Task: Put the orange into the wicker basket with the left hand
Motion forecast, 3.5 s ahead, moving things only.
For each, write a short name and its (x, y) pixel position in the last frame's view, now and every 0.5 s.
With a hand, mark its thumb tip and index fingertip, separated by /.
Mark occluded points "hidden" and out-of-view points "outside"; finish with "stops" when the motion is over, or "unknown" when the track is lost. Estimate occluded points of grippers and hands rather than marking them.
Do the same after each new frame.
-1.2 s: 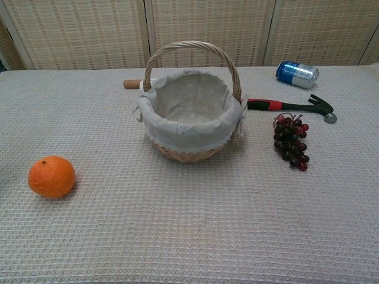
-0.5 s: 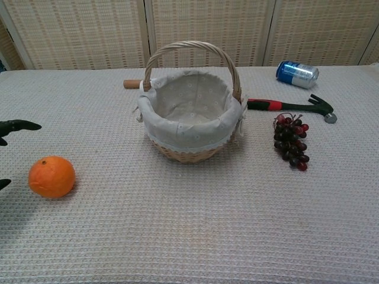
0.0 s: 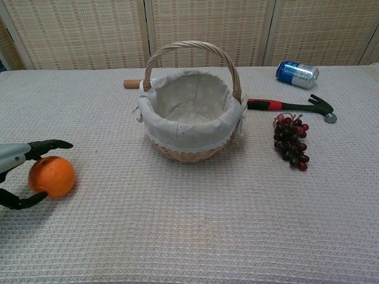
orange: (52, 176) (56, 172) (58, 102) (104, 64) (147, 75) (163, 96) (188, 109) (200, 116)
left robot hand: (47, 193)/(72, 146) (60, 191)/(79, 154) (66, 123)/(81, 86) (113, 84)/(126, 48) (156, 93)/(165, 60) (161, 106)/(168, 61) (137, 109)/(149, 56) (51, 129)/(77, 76)

